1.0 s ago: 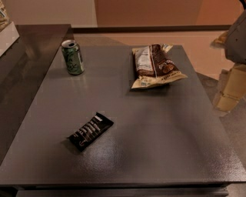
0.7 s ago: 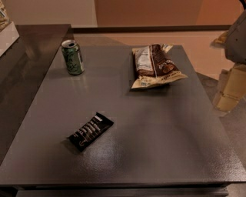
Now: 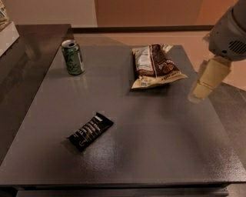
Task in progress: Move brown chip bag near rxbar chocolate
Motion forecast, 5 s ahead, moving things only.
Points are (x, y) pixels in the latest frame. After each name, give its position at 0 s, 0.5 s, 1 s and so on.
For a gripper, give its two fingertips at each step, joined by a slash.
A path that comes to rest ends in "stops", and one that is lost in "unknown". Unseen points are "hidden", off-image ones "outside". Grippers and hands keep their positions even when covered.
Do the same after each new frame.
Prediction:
brown chip bag: (155, 67) (155, 67) (155, 67) (155, 67) (155, 67) (155, 67) (155, 67) (156, 69) (153, 70) (144, 76) (136, 85)
robot gripper with tan fingers: (193, 100)/(204, 40) (174, 84)/(194, 38) (164, 77)/(184, 42) (159, 80)/(174, 50) (156, 82)/(168, 53) (155, 82)/(165, 53) (156, 82)/(164, 53) (161, 76)/(164, 62) (160, 73)/(161, 65) (153, 76)/(155, 69) (147, 82)/(149, 74)

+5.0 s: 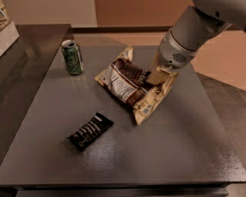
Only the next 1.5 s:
brown chip bag: (136, 85) (130, 94) (129, 101) (129, 105)
robot gripper with tan fingers: (147, 82)/(149, 74) (143, 91)/(145, 82) (141, 97)/(143, 88) (141, 101)/(143, 92)

